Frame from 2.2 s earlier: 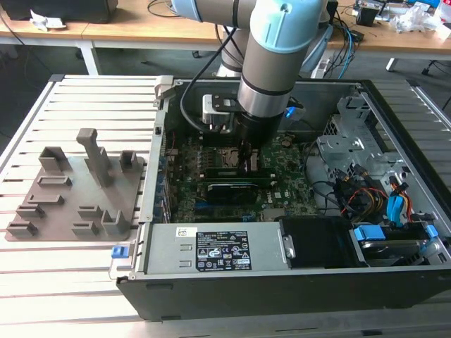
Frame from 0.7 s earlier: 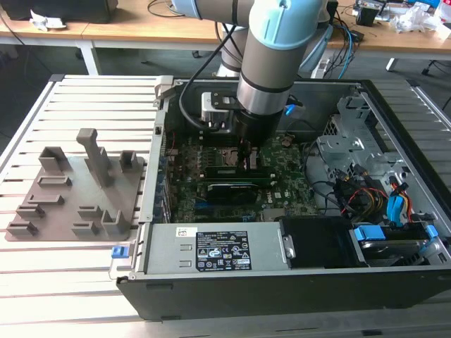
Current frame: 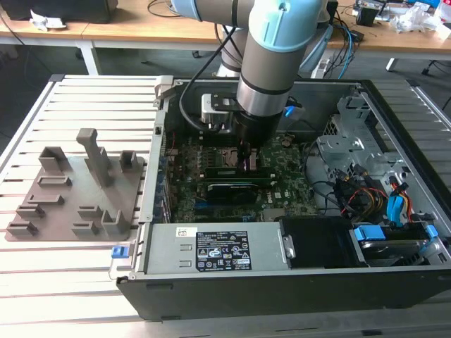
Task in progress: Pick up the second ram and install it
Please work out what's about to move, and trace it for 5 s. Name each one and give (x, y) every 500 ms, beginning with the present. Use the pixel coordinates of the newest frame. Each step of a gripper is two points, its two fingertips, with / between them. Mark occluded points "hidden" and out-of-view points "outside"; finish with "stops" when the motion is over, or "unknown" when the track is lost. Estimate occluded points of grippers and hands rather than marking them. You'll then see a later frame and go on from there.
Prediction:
gripper: (240, 176)/(240, 178) (240, 177)/(240, 179) (240, 177)/(240, 179) (239, 177)/(239, 179) (239, 177)/(239, 179) (239, 177)/(239, 179) (239, 178)/(239, 180) (239, 180)/(239, 181) (239, 179)/(239, 182) (240, 171)/(240, 176) (241, 162)/(241, 162)

